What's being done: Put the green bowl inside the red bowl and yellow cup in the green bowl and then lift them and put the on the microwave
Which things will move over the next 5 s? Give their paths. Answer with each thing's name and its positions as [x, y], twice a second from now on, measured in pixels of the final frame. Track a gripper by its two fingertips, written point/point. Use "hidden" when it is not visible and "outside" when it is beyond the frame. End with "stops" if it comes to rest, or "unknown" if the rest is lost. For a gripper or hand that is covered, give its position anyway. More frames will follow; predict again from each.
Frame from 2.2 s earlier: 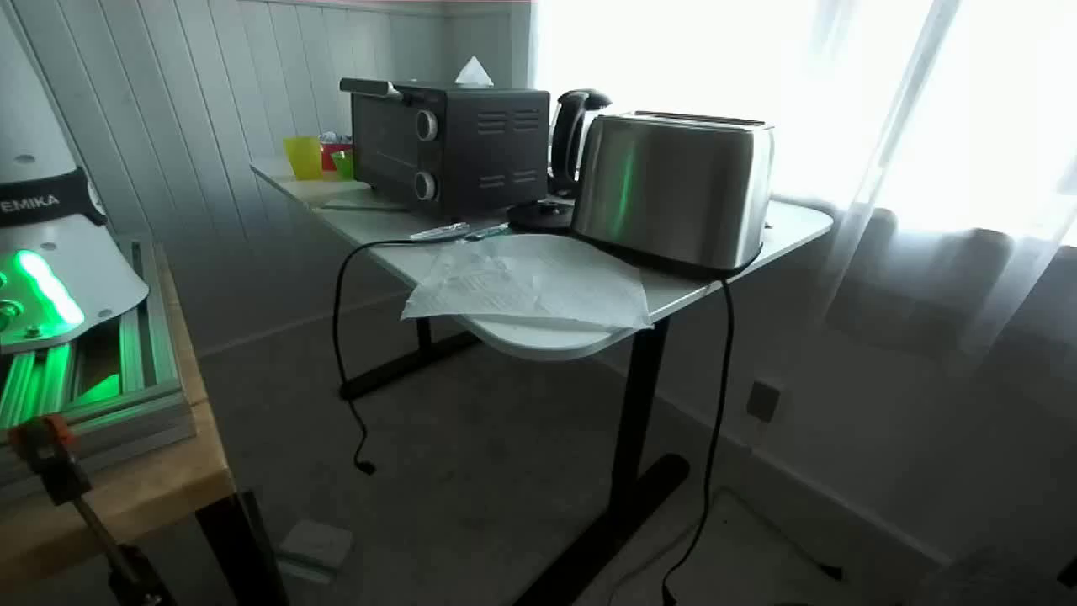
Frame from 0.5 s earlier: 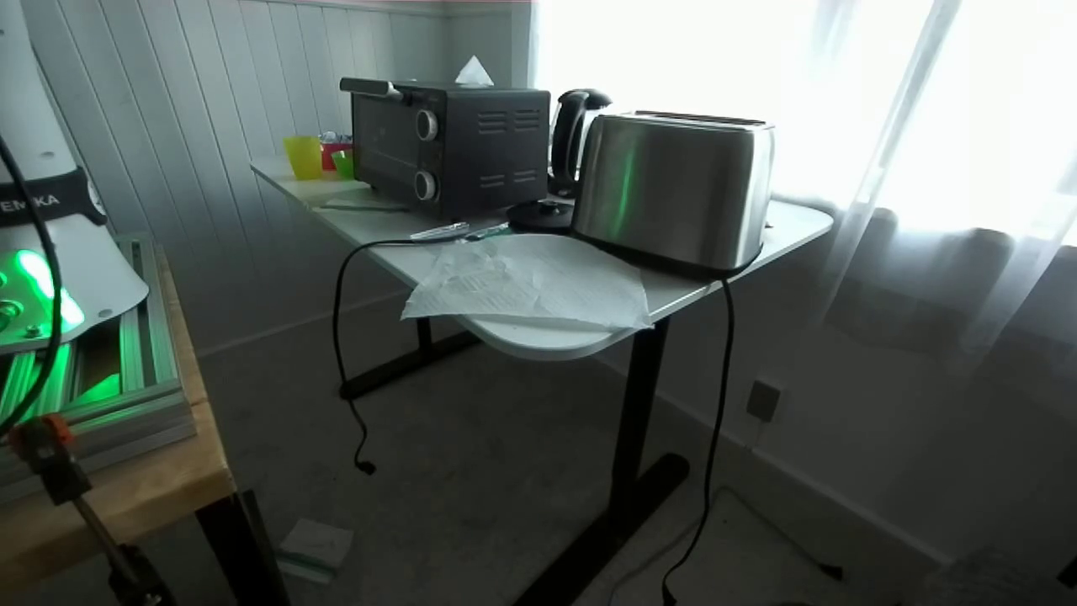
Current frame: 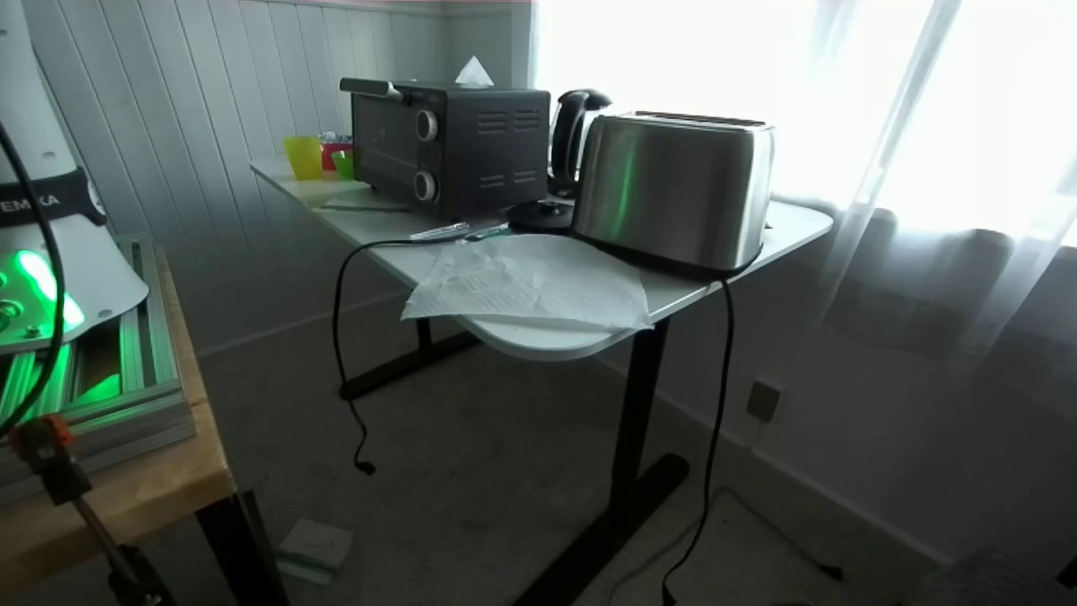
gripper: outside outside [310, 1]/[258, 4] [310, 1]/[258, 3] [310, 1]/[258, 3] [310, 1]/[258, 3] [309, 6]/[257, 8] [302, 30]/[252, 34] [308, 66]/[262, 72] [319, 88]/[275, 94] [318, 93]/[275, 100]

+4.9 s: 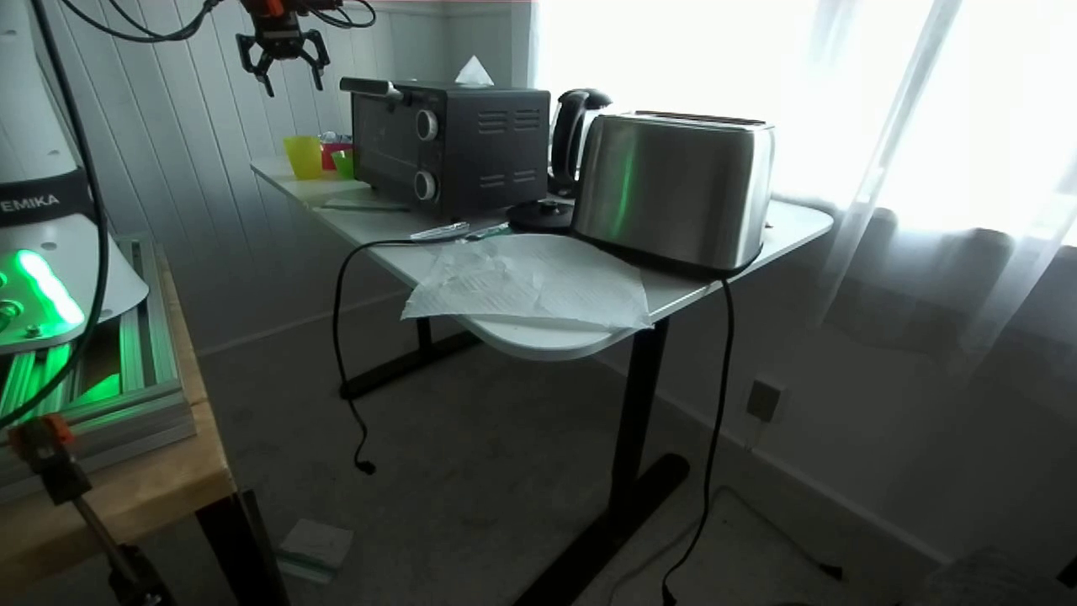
green bowl: [353, 163] [353, 163] [353, 163] [353, 163] [356, 163] [358, 162] [360, 162] hidden hidden [338, 110] [338, 124]
gripper: [318, 90]/[274, 96] [323, 107]/[284, 116] [334, 131]/[299, 140] [350, 144]/[317, 154] [355, 156]/[324, 164] [347, 168]/[333, 172] [344, 166]/[342, 166] [350, 148]/[349, 148] [343, 119]/[342, 119] [317, 115]/[316, 116] [307, 128]/[306, 128]

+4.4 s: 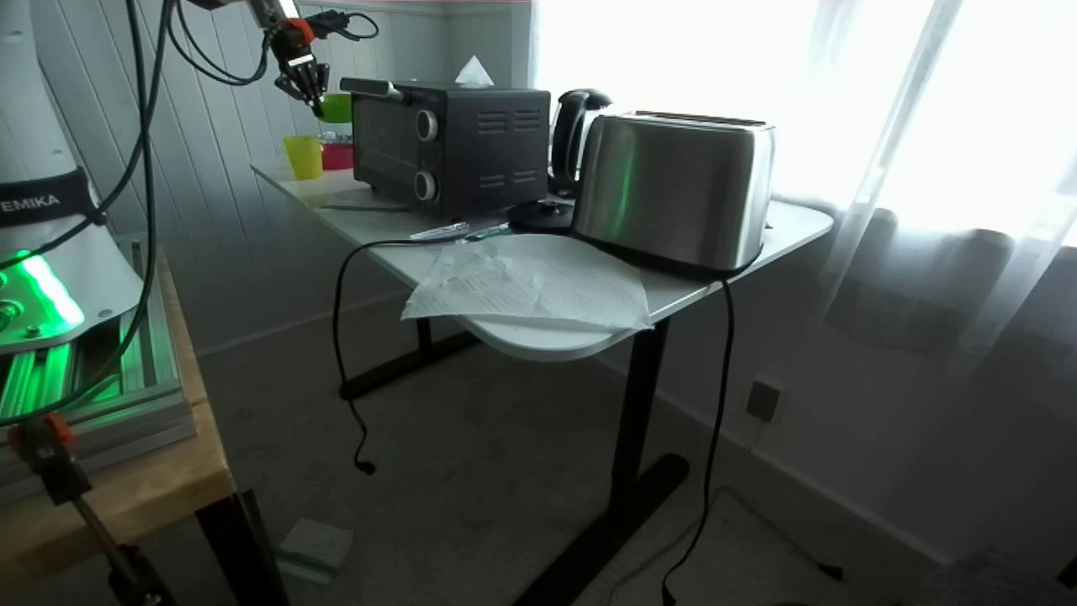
green bowl: [338, 108] [338, 121] [338, 134] [337, 145] stops
gripper: [322, 115]/[320, 115] [307, 124]/[306, 125] [313, 142]/[312, 142] [323, 146]/[317, 148] [334, 133]/[313, 142] [342, 117]/[313, 130] [337, 121]/[305, 133] [318, 138]/[286, 148] [316, 142]/[284, 153] [324, 141]/[291, 152] [323, 129]/[290, 143]

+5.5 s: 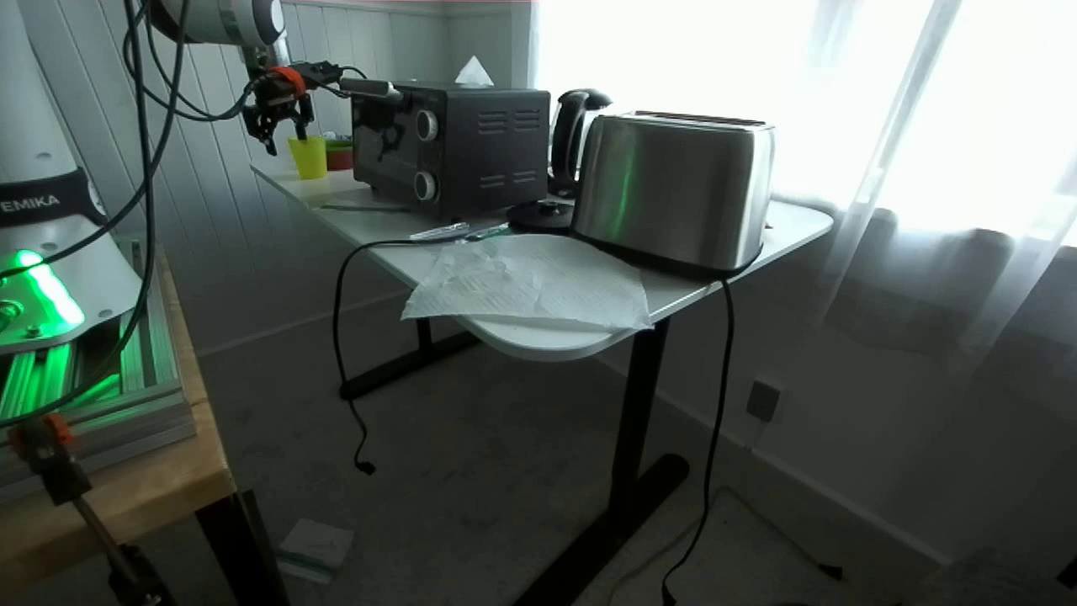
yellow cup: [310, 157] [317, 144] [323, 131] [330, 119] [333, 118] [333, 128] [334, 135] stops
gripper: [302, 142]/[273, 153] [294, 154]/[282, 158] [301, 143]/[300, 144] [316, 117]/[314, 118] [319, 113]/[318, 114] [318, 127]/[317, 128] [329, 131]/[318, 136] [332, 131]/[309, 140] [332, 141]/[308, 150] [331, 152]/[314, 158] [328, 155]/[323, 157]

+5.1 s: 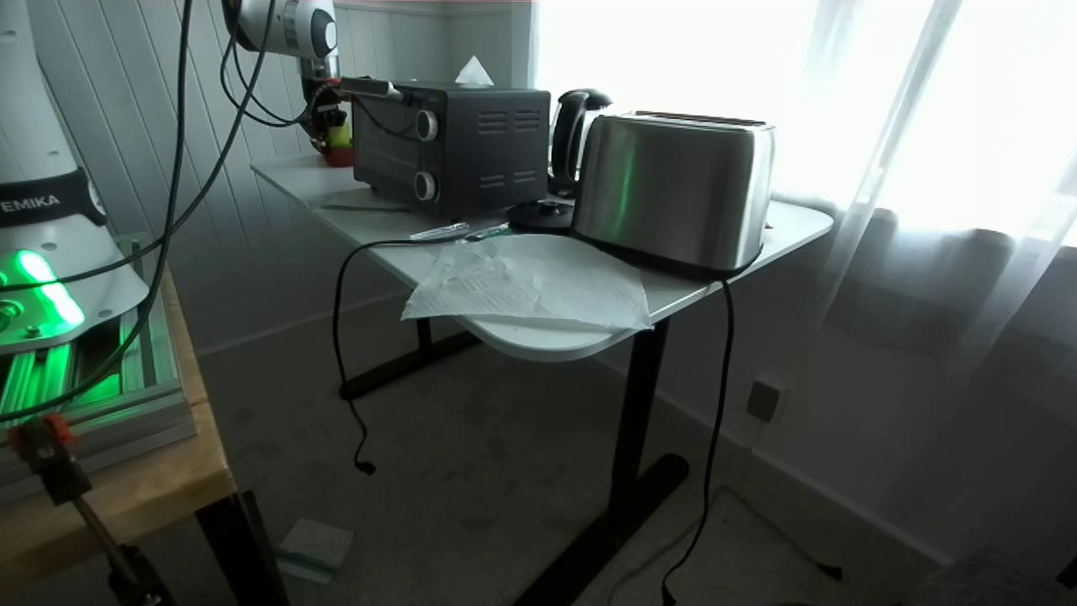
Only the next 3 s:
green bowl: [340, 148] [354, 125] [369, 82] [376, 56] [380, 42] [386, 50] [392, 59]
red bowl: [342, 153] [354, 130] [369, 88] [376, 60] [380, 47] [387, 56] [393, 65]
yellow cup: [337, 140] [347, 116] [358, 71] [364, 41] [365, 24] [373, 32] [381, 40]
gripper: [329, 153]/[327, 154] [340, 128]/[338, 129] [349, 89]/[346, 90] [355, 60]/[351, 62] [357, 47]/[353, 49] [369, 58]/[364, 60] [384, 40]/[359, 49]

